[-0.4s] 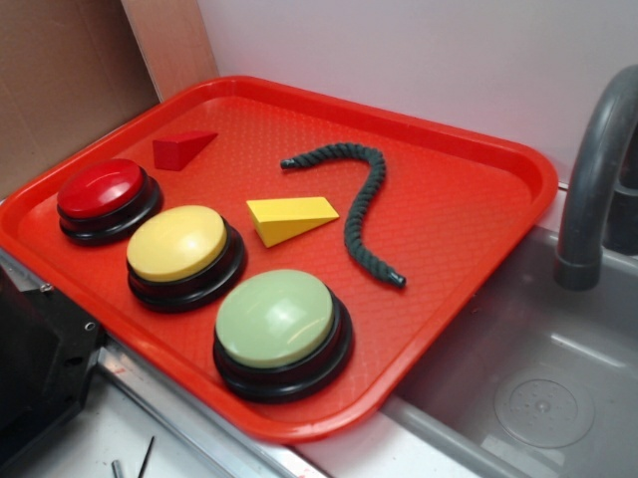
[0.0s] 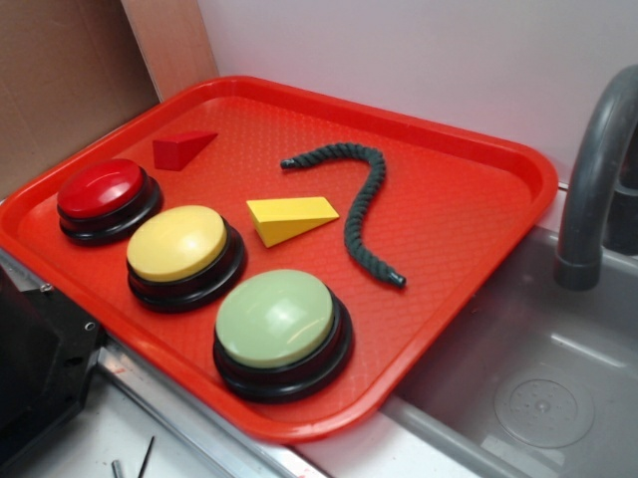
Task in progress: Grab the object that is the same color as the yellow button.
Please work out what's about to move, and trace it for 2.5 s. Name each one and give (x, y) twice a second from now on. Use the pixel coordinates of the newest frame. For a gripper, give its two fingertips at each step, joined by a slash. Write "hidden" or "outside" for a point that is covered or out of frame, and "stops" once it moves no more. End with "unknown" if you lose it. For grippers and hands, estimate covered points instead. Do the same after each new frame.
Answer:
robot's right gripper: outside (91, 44)/(149, 67) (193, 115)/(248, 148) (239, 169)/(288, 209) (264, 199)/(308, 240) (266, 207)/(299, 236)

